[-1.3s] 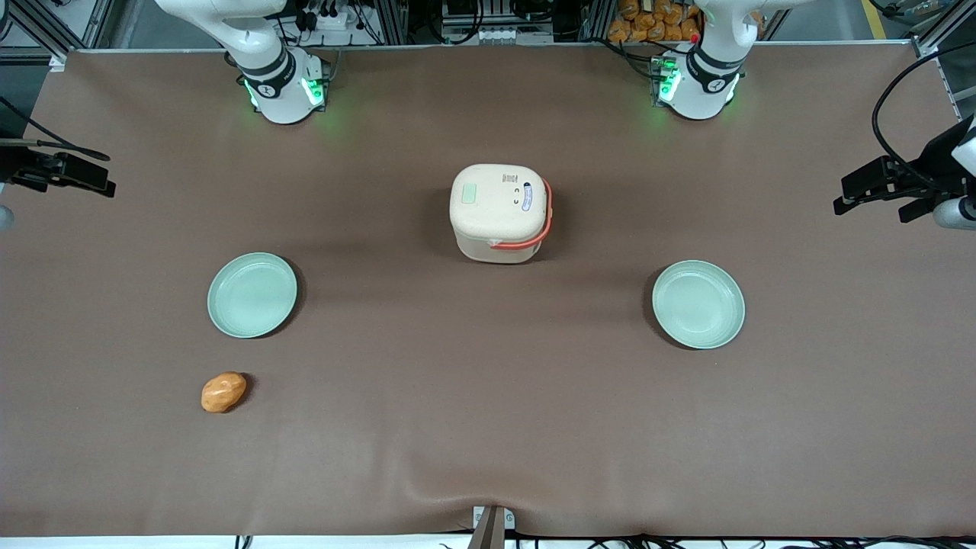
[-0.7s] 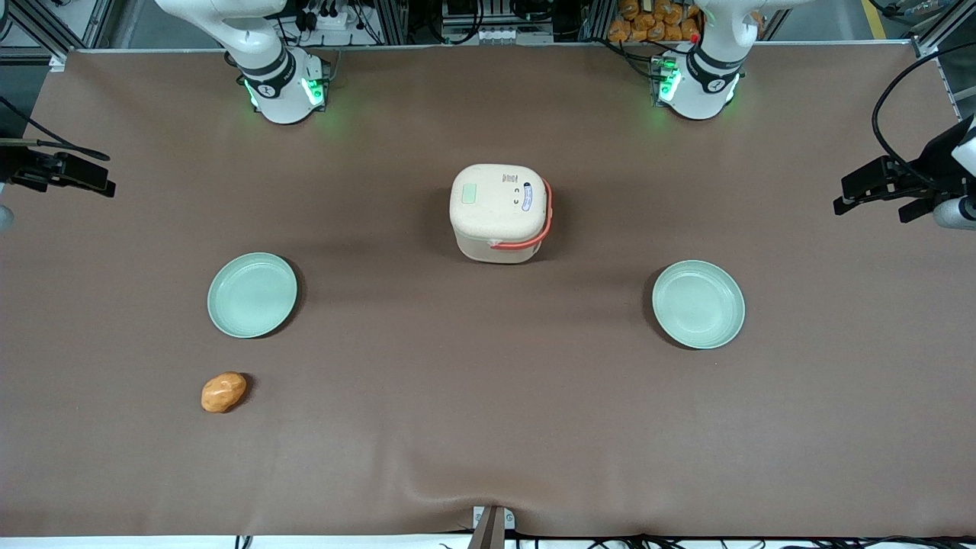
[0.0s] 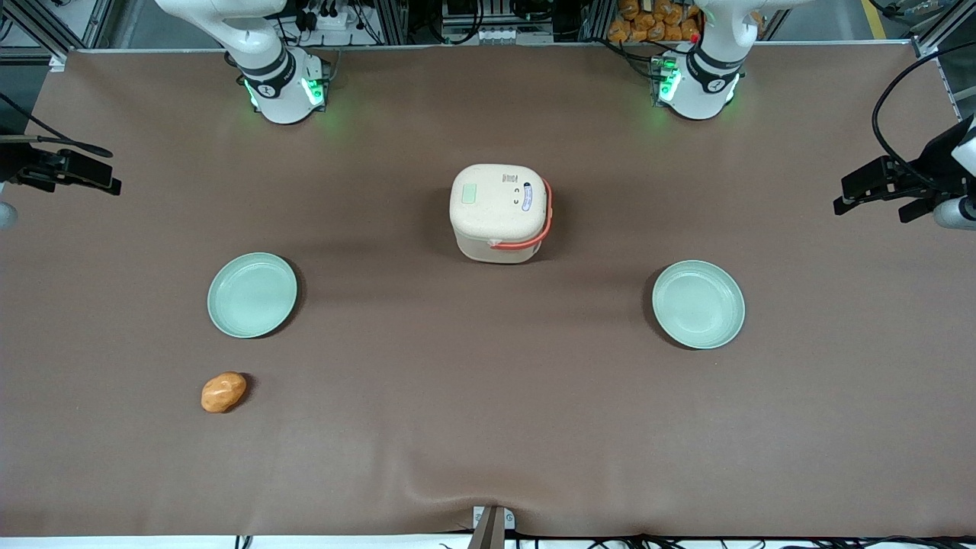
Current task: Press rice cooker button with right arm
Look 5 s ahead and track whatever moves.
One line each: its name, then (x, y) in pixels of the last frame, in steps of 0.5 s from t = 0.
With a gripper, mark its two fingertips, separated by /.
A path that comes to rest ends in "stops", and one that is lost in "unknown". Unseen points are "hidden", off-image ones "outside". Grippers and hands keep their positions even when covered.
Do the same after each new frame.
gripper: (57, 186)/(117, 188) (90, 186)/(151, 179) (222, 188)/(278, 175) (375, 195)/(385, 193) (440, 208)/(441, 208) (456, 203)/(456, 203) (461, 197)/(462, 197) stops

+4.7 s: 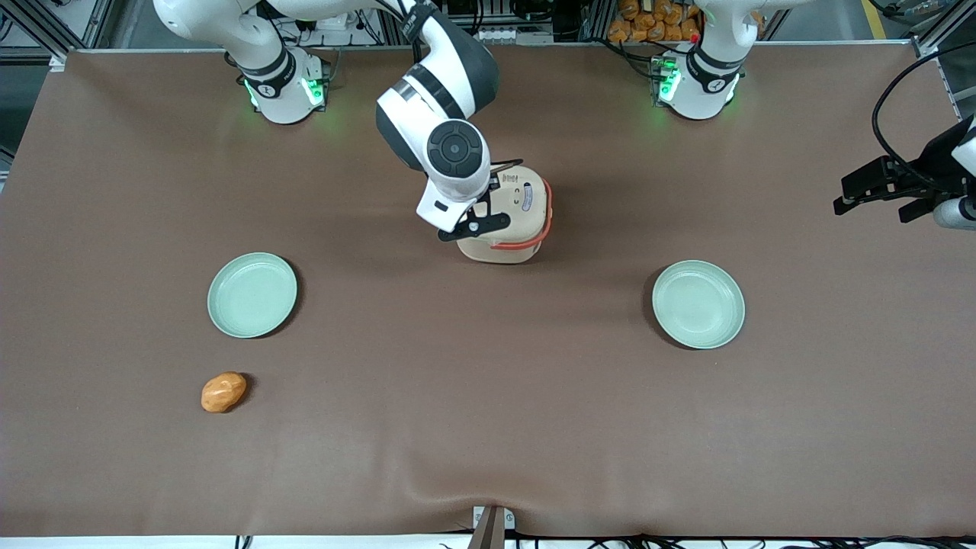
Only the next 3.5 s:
gripper: (467, 196)/(467, 196) (451, 193)/(469, 188) (412, 194)/(463, 183) (318, 192)/(373, 188) (163, 198)/(221, 192) (85, 195)/(150, 188) (48, 192)/(113, 191) (33, 183)/(97, 185)

